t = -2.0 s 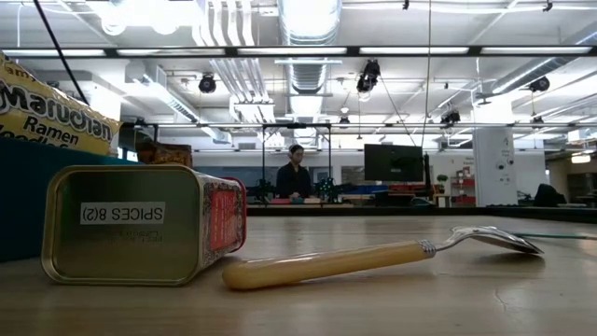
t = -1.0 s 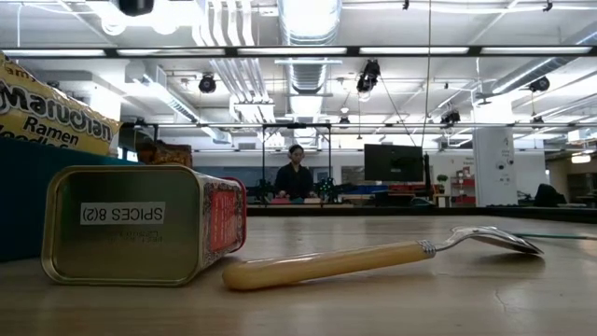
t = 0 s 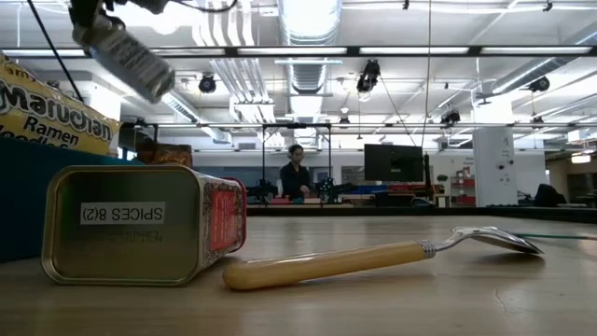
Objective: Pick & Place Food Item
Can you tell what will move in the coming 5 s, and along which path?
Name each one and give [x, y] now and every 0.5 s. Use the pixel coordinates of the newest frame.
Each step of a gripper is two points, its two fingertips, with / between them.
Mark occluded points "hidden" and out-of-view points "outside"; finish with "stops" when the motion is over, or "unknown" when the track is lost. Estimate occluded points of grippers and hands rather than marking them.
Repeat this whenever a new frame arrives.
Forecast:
small gray printed carton: [126, 58] [110, 107] [102, 138] hidden hidden hidden hidden hidden hidden hidden hidden
robot's left gripper: [91, 53]/[86, 28] [68, 114]/[65, 100] [56, 140]/[51, 132] [53, 150]/[46, 142] [52, 151]/[46, 143] [52, 150]/[46, 143] [52, 150]/[46, 142] [58, 148]/[52, 140] [65, 144]/[60, 135] [71, 148]/[67, 138] [77, 142]/[73, 128]

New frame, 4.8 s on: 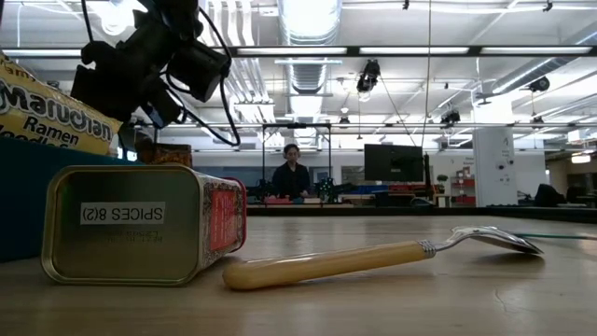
teal-handled gold spoon: [571, 237] [571, 237] [571, 237] [571, 237] [571, 237] [571, 237] [571, 237] [571, 237] [569, 236] [561, 229] [552, 223]
robot's left gripper: [70, 149]/[65, 136] [104, 131]/[104, 117] [146, 111]/[153, 93] [191, 87]/[207, 53] [201, 78]/[208, 33] [193, 91]/[198, 47] [226, 62]/[226, 10] [233, 57]/[230, 5] [232, 58]/[230, 7] [231, 59]/[229, 7] [227, 60]/[224, 7]
robot's right gripper: outside outside outside [376, 12]/[408, 48] [458, 60]/[506, 79] [529, 146]/[580, 142] [547, 207]/outside [564, 235]/outside [572, 237]/outside [588, 258]/outside [588, 252]/[588, 252]

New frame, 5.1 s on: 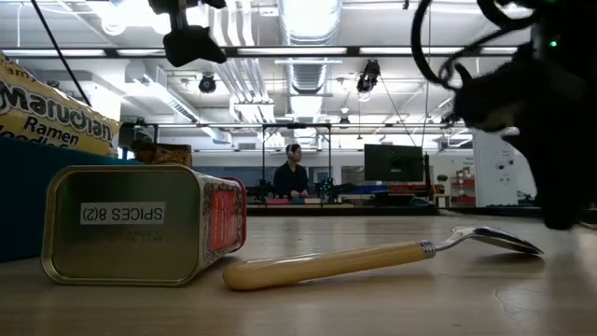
teal-handled gold spoon: [550, 221] [467, 154] [404, 96] [363, 61] [356, 59] [339, 64] [304, 78] [269, 92] [209, 118] [162, 152] hidden
robot's left gripper: [224, 61]/[221, 8] [223, 64]/[242, 7] [253, 47]/outside [288, 58]/outside [305, 57]/outside [311, 31]/[313, 23] [307, 33]/[308, 31] [269, 65]/[270, 64] [199, 99]/[200, 98] [162, 140]/[163, 140] [160, 167]/[161, 167]
robot's right gripper: [571, 243]/[572, 243] [456, 148]/[456, 148] [365, 72]/[365, 72] [346, 64]/[346, 64] [344, 64]/[344, 64] [340, 62]/[340, 62] [338, 58]/[339, 59] outside/[329, 20] outside/[337, 13] stops

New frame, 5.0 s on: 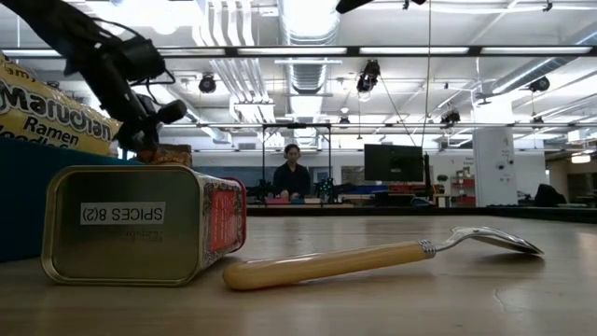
robot's left gripper: [160, 167]/[161, 167] [141, 181]/[142, 181] [139, 182]/[140, 182] [137, 202]/[138, 202] [135, 204]/[136, 203] [134, 201]/[142, 200] [143, 184]/[159, 180] [100, 136]/[103, 120] [87, 110]/[85, 86] [115, 82]/[114, 48] [140, 78]/[142, 46]
robot's right gripper: outside/[338, 11] outside/[339, 12] outside/[339, 11] outside/[339, 11] outside/[339, 11] outside/[339, 11] outside/[339, 11] outside/[358, 15] [400, 41]/[387, 68] [472, 118]/[429, 125] [455, 222]/[410, 214]

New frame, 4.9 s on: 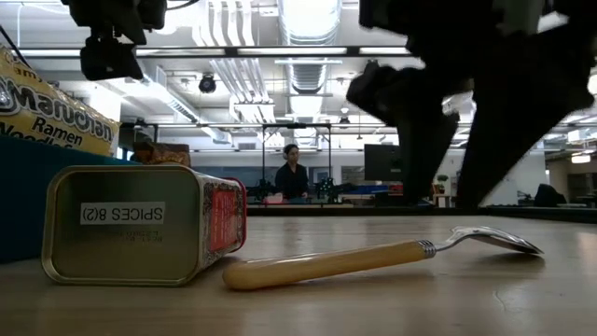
wooden-handled metal utensil: [382, 257] [382, 234] [381, 212] [336, 132] [294, 86] [288, 77] [281, 67] [273, 68] [263, 76] [230, 99] [192, 126]
red and gold spice tin: [144, 225] [144, 225] [144, 225] [131, 225] stops
robot's left gripper: [139, 79]/[141, 47] [139, 79]/[142, 46] [139, 79]/[142, 46] [162, 71]/[175, 39] [199, 74]/[214, 42] [239, 72]/[253, 40] [244, 71]/[254, 45] [255, 47]/[256, 42] [250, 58]/[251, 54] [194, 84]/[196, 81] [165, 123]/[167, 121]
robot's right gripper: [454, 198]/[410, 194] [469, 265]/[429, 253] [432, 243]/[428, 242] [356, 131]/[355, 131] [304, 93]/[305, 93] [293, 79]/[294, 79] [288, 73]/[289, 74] [286, 70]/[287, 71] [275, 49]/[289, 60] [272, 26]/[291, 40] [277, 32]/[296, 45]

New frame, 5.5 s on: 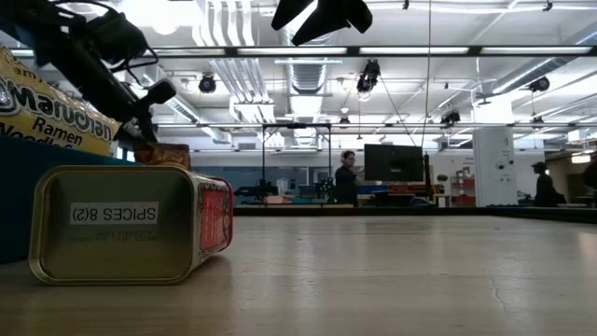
robot's left gripper: [160, 152]/[163, 150] [156, 161]/[158, 159] [144, 169]/[152, 165] [142, 173]/[150, 169] [143, 179]/[151, 174] [141, 185]/[150, 180] [141, 187]/[150, 183] [136, 192]/[152, 185] [130, 199]/[160, 185] [135, 192]/[163, 179] [160, 165]/[183, 149]
robot's right gripper: [276, 28]/[294, 42] [277, 29]/[296, 43] [277, 29]/[296, 43] [277, 27]/[295, 42] [276, 22]/[294, 38] [275, 17]/[293, 34] [272, 10]/[291, 28] outside/[288, 18] stops

